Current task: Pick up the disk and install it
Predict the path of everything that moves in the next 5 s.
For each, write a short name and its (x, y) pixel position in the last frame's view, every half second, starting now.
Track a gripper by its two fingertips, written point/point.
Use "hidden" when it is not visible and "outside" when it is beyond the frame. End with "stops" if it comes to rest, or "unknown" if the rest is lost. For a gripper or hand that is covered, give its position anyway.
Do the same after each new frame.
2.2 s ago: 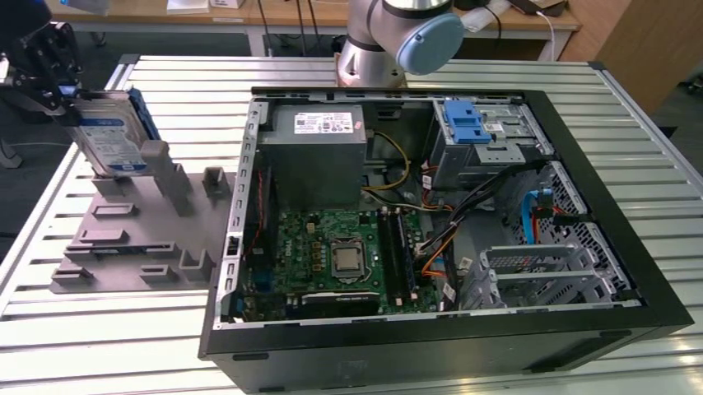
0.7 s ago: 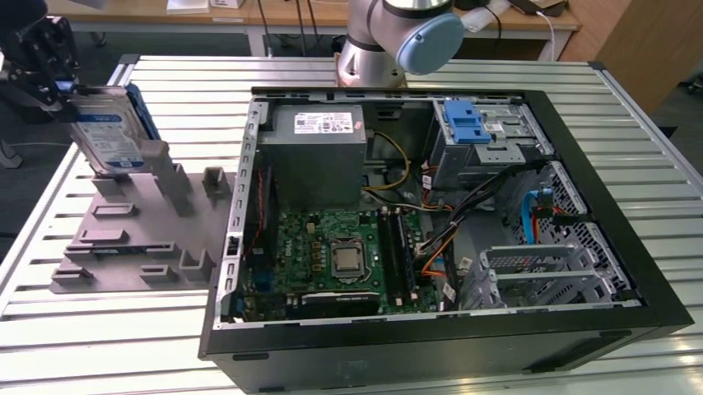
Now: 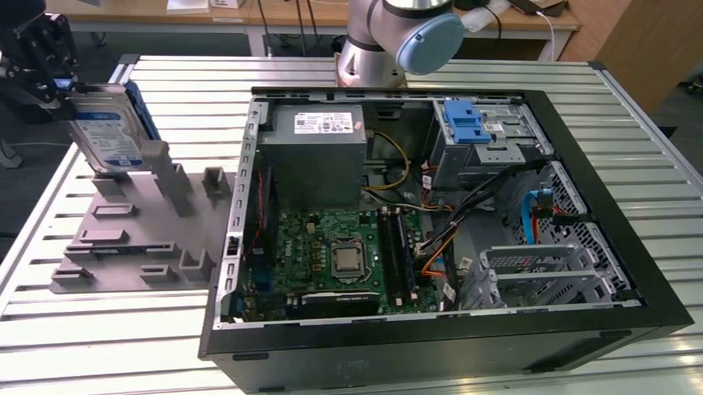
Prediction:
hard disk in blue caddy: (112, 128) (111, 126) (110, 124) (109, 123) (108, 120) (106, 118) (106, 117) (104, 115) (103, 113) stops
robot gripper: (68, 115)/(75, 102) (67, 114)/(73, 100) (65, 112)/(72, 99) (64, 111)/(70, 98) (62, 108)/(68, 95) (60, 106)/(67, 93) (59, 105)/(65, 91) (57, 103)/(64, 89) (56, 101)/(62, 87) stops

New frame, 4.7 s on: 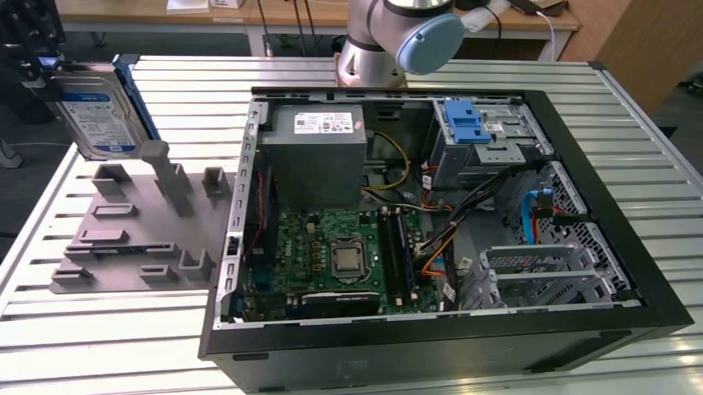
hard disk in blue caddy: (102, 110) (101, 108) (99, 105) (99, 103) (97, 101) (96, 99) (94, 96) (93, 94) (92, 92) stops
robot gripper: (53, 98)/(59, 84) (51, 96)/(58, 83) (49, 93)/(56, 80) (48, 91)/(54, 77) (46, 88)/(52, 75) (43, 86)/(50, 72) (41, 83)/(48, 70) (39, 80)/(46, 67) (38, 78)/(44, 64) (36, 75)/(42, 62) (34, 73)/(40, 60)

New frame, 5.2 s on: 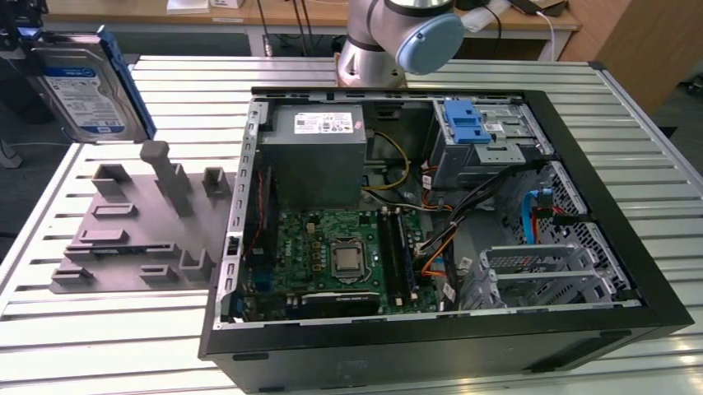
hard disk in blue caddy: (89, 87) (86, 81) (83, 75) (80, 70) (79, 67) (77, 64) (76, 62) (74, 59) (73, 57) (72, 54) (70, 52)
robot gripper: (33, 72)/(40, 59) (28, 66)/(35, 53) (24, 59)/(31, 46) (19, 53)/(27, 40) (18, 50)/(25, 37) (16, 48)/(23, 35) (14, 45)/(21, 32) (11, 42)/(19, 29) (9, 39)/(17, 26) (7, 36)/(15, 23) (5, 32)/(13, 19)

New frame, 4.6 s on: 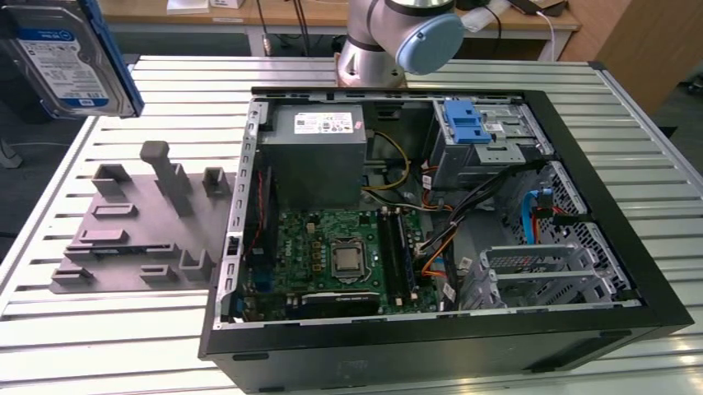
hard disk in blue caddy: (71, 54) (70, 51) (68, 48) (66, 44) (64, 41) (63, 39) (62, 38) (62, 36) (61, 34) stops
robot gripper: (7, 35)/(14, 22) (5, 32)/(12, 19) (3, 28)/(10, 15) (1, 24)/(7, 11) (0, 20)/(4, 7) (0, 18)/(3, 5) (0, 16)/(2, 3) outside outside outside outside

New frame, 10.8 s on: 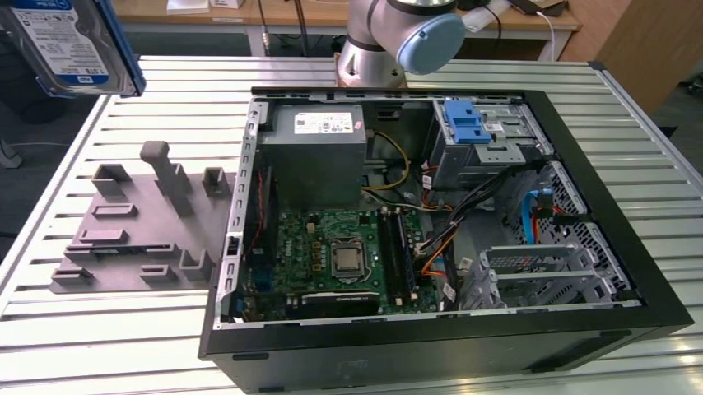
hard disk in blue caddy: (70, 27) (72, 27) (74, 27) (76, 27) (78, 27) (80, 27) (82, 27) (83, 27) stops
robot gripper: (2, 4)/(10, 0) (4, 4)/(11, 0) (6, 4)/(13, 0) (8, 4)/(15, 0) (10, 4)/(17, 0) (12, 4)/(19, 0) (14, 4)/(21, 0) (15, 4)/(23, 0) (17, 4)/(25, 0) stops

